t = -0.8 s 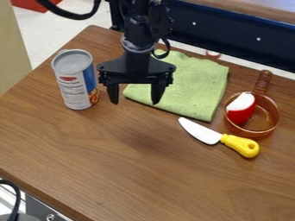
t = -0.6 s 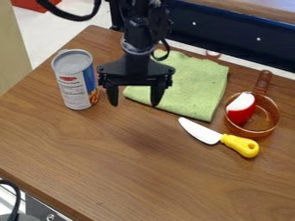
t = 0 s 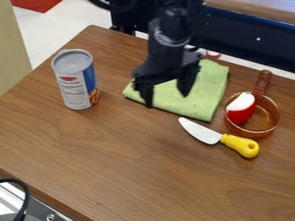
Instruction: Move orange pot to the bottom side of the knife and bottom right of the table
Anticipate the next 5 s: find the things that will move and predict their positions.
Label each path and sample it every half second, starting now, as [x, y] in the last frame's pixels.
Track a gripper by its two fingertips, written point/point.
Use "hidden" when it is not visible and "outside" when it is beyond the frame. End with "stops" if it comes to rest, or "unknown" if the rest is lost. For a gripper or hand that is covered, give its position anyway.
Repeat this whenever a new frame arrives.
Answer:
translucent orange pot: [253, 112] [253, 112] [253, 112] [253, 112] [253, 112] [253, 112] [252, 113] [251, 112] [247, 106] [243, 100] [225, 120]
red and white toy apple slice: [241, 108] [241, 108] [241, 108] [241, 108] [241, 108] [241, 108] [241, 108] [240, 108] [237, 103] [234, 97] [216, 117]
black robot gripper: [149, 107]/[185, 96] [205, 116]/[241, 106] [246, 122]/[289, 128] [248, 124]/[288, 136] [251, 126]/[287, 144] [253, 127]/[286, 151] [254, 132]/[278, 151] [255, 134]/[271, 147] [257, 128]/[268, 137] [258, 121]/[266, 128] [242, 146]/[249, 152]

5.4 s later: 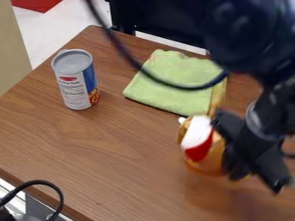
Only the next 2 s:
translucent orange pot: [207, 142] [201, 191] [192, 214] [195, 215] [195, 215]
red and white toy apple slice: [198, 138] [189, 183] [178, 213] [182, 212] [181, 210]
black robot gripper: [225, 172]/[233, 179] [217, 217]/[224, 219] outside outside [200, 203]/[236, 219]

